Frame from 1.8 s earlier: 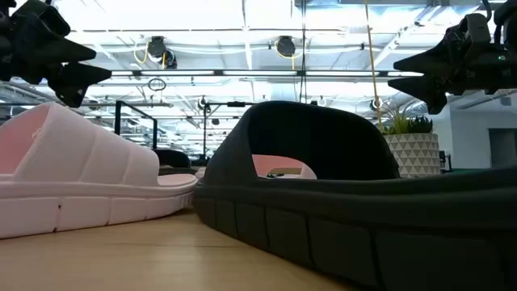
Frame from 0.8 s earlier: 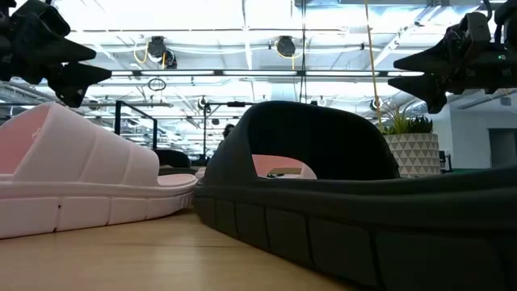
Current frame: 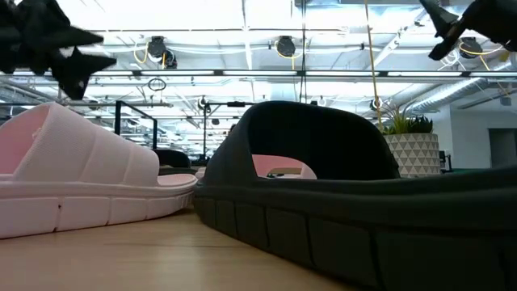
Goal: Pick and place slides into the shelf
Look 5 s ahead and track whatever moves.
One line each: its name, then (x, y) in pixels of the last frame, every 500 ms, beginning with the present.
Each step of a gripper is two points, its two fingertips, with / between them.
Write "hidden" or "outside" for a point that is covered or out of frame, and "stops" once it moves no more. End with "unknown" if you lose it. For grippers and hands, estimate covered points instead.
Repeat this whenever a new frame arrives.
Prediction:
robot's left gripper: (115, 56)/(102, 35) outside outside outside (167, 26)/(182, 8) (128, 40)/(147, 34) (131, 90)/(144, 94) (160, 104)/(171, 112) (167, 114)/(181, 120) (161, 120)/(174, 127) (150, 125)/(171, 139)

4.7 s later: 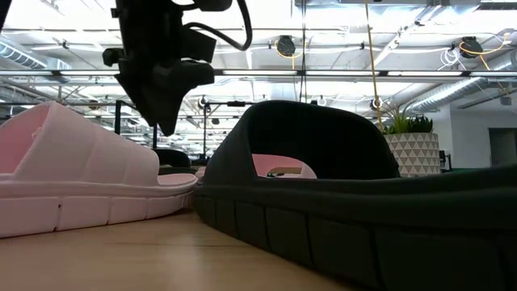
black slide sandal: (166, 179) (166, 179) (166, 179) (166, 179) (166, 179) (166, 179) (167, 179) (166, 179) (165, 178) (164, 175) (167, 122)
robot's left gripper: (152, 126)/(167, 136) (150, 125)/(171, 140) (147, 136)/(159, 151) (144, 140)/(154, 157) (140, 155)/(148, 173) (145, 155)/(152, 172) (157, 157)/(167, 173) (144, 164)/(151, 182) (150, 159)/(155, 177) (153, 166)/(154, 169) (158, 137)/(159, 137)

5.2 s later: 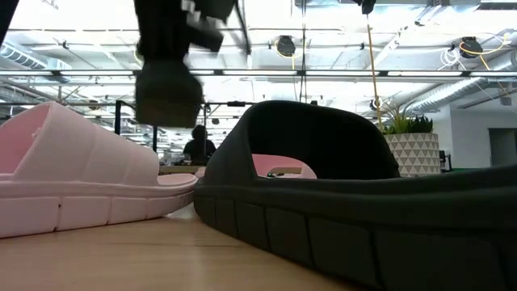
black slide sandal: (168, 95) (188, 49) (180, 86) (171, 118) (164, 135) (159, 147) (160, 151) stops
robot's left gripper: (171, 100)/(171, 101) (197, 56)/(197, 56) (192, 92)/(192, 92) (181, 124)/(181, 124) (176, 137)/(176, 137) (172, 145)/(172, 145) (172, 153)/(172, 153) stops

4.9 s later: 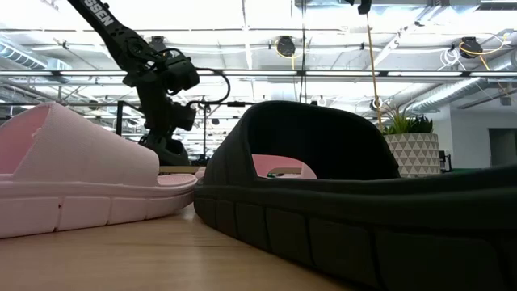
robot's left gripper: (170, 154)/(170, 155) (170, 152)/(168, 156) (171, 147)/(167, 156) (174, 135)/(172, 144) (169, 138)/(166, 147) (175, 143)/(171, 151) (172, 150)/(169, 158) (169, 150)/(167, 153) (164, 149)/(164, 149) (165, 148)/(163, 152) (166, 147)/(161, 155)

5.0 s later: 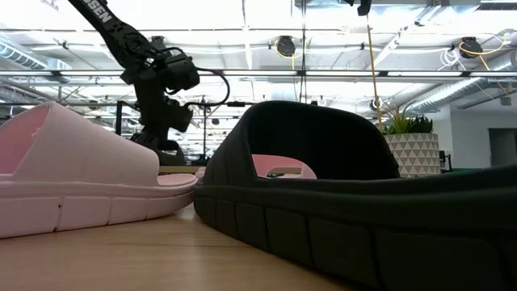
robot's left gripper: (166, 147)/(161, 155) (171, 139)/(164, 152) (168, 133)/(162, 146) (186, 67)/(184, 78) outside outside (144, 17)/(145, 2) (116, 23)/(112, 15) (103, 11)/outside (89, 4)/outside (91, 3)/outside
robot's right gripper: outside outside outside outside outside outside outside outside outside outside/(371, 45) (366, 19)/(333, 56)

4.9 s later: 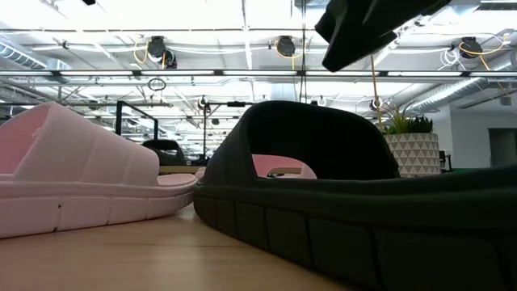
black slide sandal: (359, 200) (359, 200) (359, 200) (359, 200) (359, 199) (360, 187) (364, 158) hidden hidden hidden (229, 10)
robot's left gripper: (91, 3)/outside (92, 3)/outside (93, 3)/outside (93, 3)/outside (93, 3)/outside (95, 3)/outside (97, 2)/outside (99, 2)/outside (100, 2)/outside (98, 3)/outside (108, 9)/outside
robot's right gripper: (368, 21)/(333, 57) (393, 53)/(351, 92) (368, 81)/(336, 108) (360, 103)/(334, 121) (349, 147)/(327, 155) (336, 149)/(321, 150) (329, 150)/(324, 151) (340, 98)/(340, 99) outside outside (235, 34)/(235, 34)

